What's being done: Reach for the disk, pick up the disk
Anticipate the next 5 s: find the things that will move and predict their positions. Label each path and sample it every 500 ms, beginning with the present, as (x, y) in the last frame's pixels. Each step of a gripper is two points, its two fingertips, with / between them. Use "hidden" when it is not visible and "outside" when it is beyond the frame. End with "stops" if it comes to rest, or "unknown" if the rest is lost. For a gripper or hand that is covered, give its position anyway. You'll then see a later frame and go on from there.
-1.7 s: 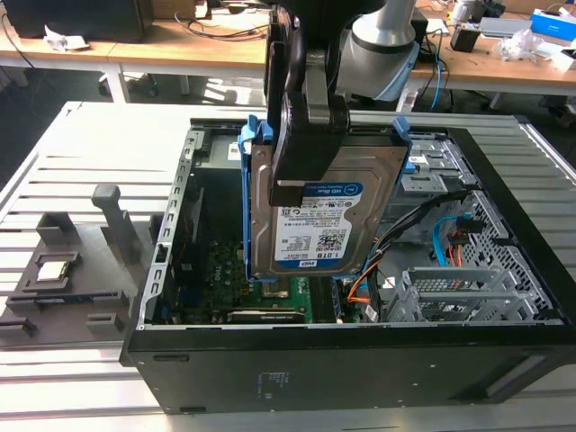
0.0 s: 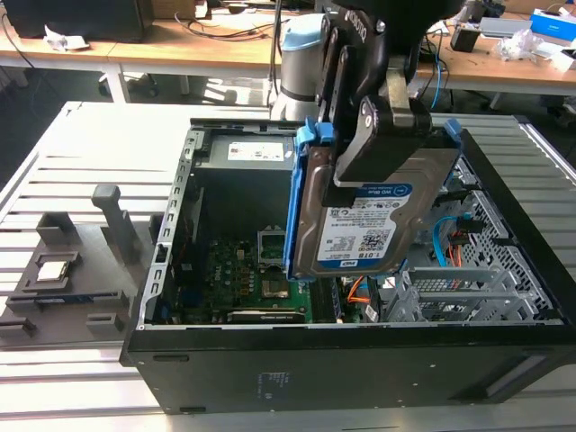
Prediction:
hard disk in blue caddy: (362, 206) (393, 206) (418, 206) (440, 206) (461, 206) (483, 206) (506, 207) (522, 207) (539, 207) (554, 207) (554, 210)
black Robotiq gripper: (338, 205)/(337, 191) (371, 206)/(368, 191) (398, 206)/(394, 192) (421, 207)/(416, 193) (444, 208)/(438, 193) (467, 208)/(461, 193) (492, 208)/(485, 193) (509, 208)/(501, 193) (528, 208)/(520, 193) (544, 208)/(536, 194) (544, 211)/(536, 196)

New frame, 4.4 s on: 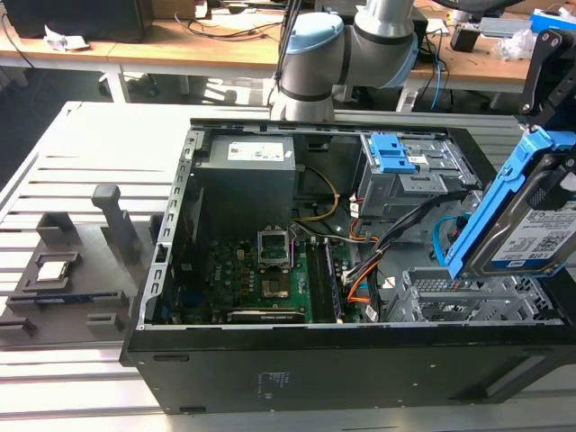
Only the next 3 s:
hard disk in blue caddy: (553, 207) (554, 209) (554, 212) (554, 214) (549, 217) (539, 221) (527, 225)
black Robotiq gripper: (544, 208)/(536, 193) (544, 210)/(536, 196) (544, 212)/(536, 198) (544, 215)/(536, 201) (538, 219)/(530, 204) (528, 223)/(520, 208) (515, 226)/(507, 211)

